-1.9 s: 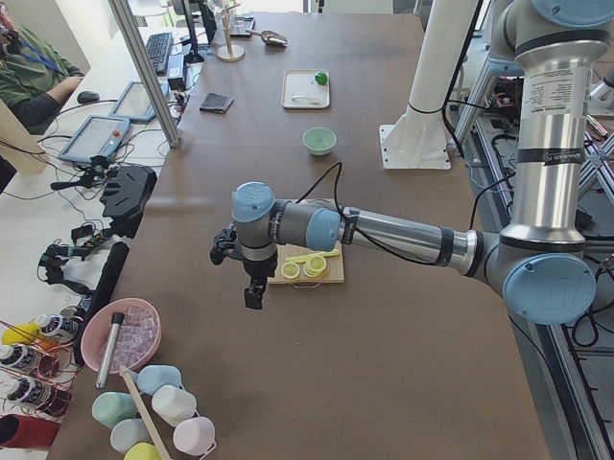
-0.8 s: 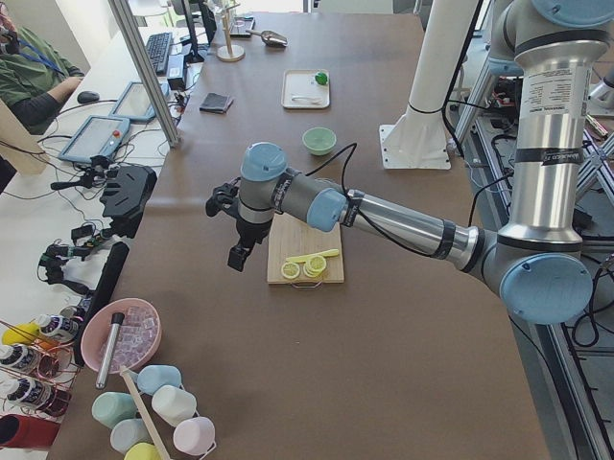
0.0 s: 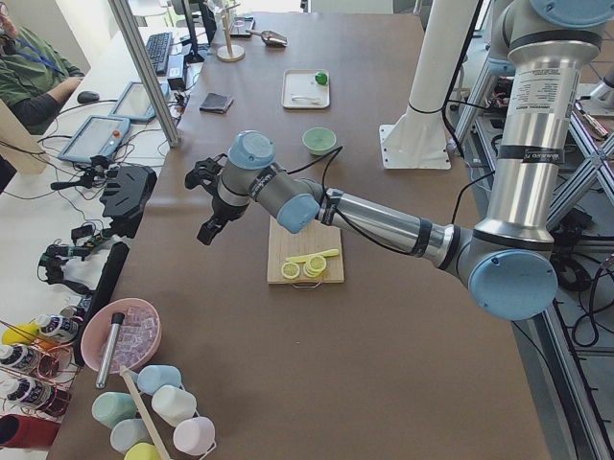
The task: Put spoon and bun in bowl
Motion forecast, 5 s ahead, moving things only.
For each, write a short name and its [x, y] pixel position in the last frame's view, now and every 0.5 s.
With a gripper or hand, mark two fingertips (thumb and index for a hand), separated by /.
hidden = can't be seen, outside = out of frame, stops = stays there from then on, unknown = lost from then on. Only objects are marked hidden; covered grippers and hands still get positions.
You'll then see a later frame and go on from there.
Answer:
right gripper: outside outside [297, 73]/[297, 69] [303, 88]/[304, 84] [302, 94]/[303, 90] [302, 97]/[303, 93] [301, 98]/[302, 95] [301, 100]/[301, 96] [299, 100]/[300, 96] [297, 98]/[298, 95] [297, 104]/[297, 101]

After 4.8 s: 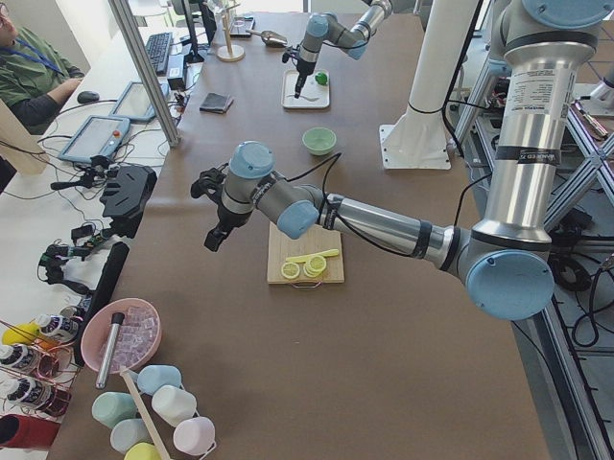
white spoon: [305, 97] [306, 110] [307, 124] [308, 132] [309, 135] [311, 138] [312, 139] [312, 139] hidden hidden hidden
white bun: hidden hidden hidden hidden hidden [300, 208] [300, 208] [300, 208] [299, 194] [298, 173] [300, 153]
left gripper: [209, 249]/[213, 245] [210, 249]/[213, 245] [210, 248]/[214, 245] [221, 241]/[224, 236] [240, 227]/[243, 222] [260, 213]/[262, 208] [276, 210]/[278, 204] [289, 216]/[291, 208] [295, 204]/[296, 196] [297, 183]/[297, 175] [302, 162]/[301, 155]
right gripper: [296, 98]/[296, 95] [297, 110]/[297, 107] [298, 122]/[298, 119] [296, 116]/[296, 113] [292, 95]/[292, 92] [289, 74]/[289, 71] [287, 60]/[288, 56] [288, 50]/[289, 46] stops
seated person's hand: outside outside [47, 45]/[53, 50] [42, 44]/[48, 47] [34, 41]/[40, 42] [25, 39]/[31, 38] [21, 36]/[27, 33] [20, 33]/[26, 30] [23, 36]/[30, 32] [27, 40]/[35, 37] [31, 44]/[39, 40]

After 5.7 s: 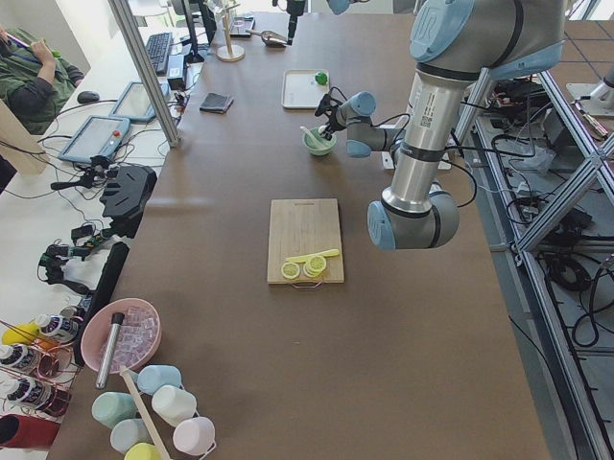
left gripper: [327, 138]/[322, 132] [302, 153]/[298, 148] [276, 168]/[274, 163] [257, 199]/[255, 194] [251, 269]/[252, 264] [251, 317]/[253, 311] [260, 326]/[261, 320] [268, 331]/[269, 325] [274, 332]/[275, 326] [280, 333]/[281, 327] [282, 334]/[283, 328]
right gripper: [289, 46]/[290, 43] [294, 36]/[295, 34] [300, 27]/[300, 24] [306, 19]/[306, 16] [312, 14]/[312, 11] [316, 11]/[316, 8] [316, 11]/[316, 8] [317, 12]/[317, 9] [317, 14]/[317, 11] stops
seated person's hand: [31, 45]/[39, 41] [31, 46]/[39, 42] [31, 47]/[39, 43] [32, 49]/[40, 44] [35, 52]/[43, 48] [37, 54]/[44, 51] [39, 56]/[45, 53] [38, 56]/[44, 53] [36, 53]/[43, 51] [33, 51]/[42, 48] [32, 50]/[40, 47]

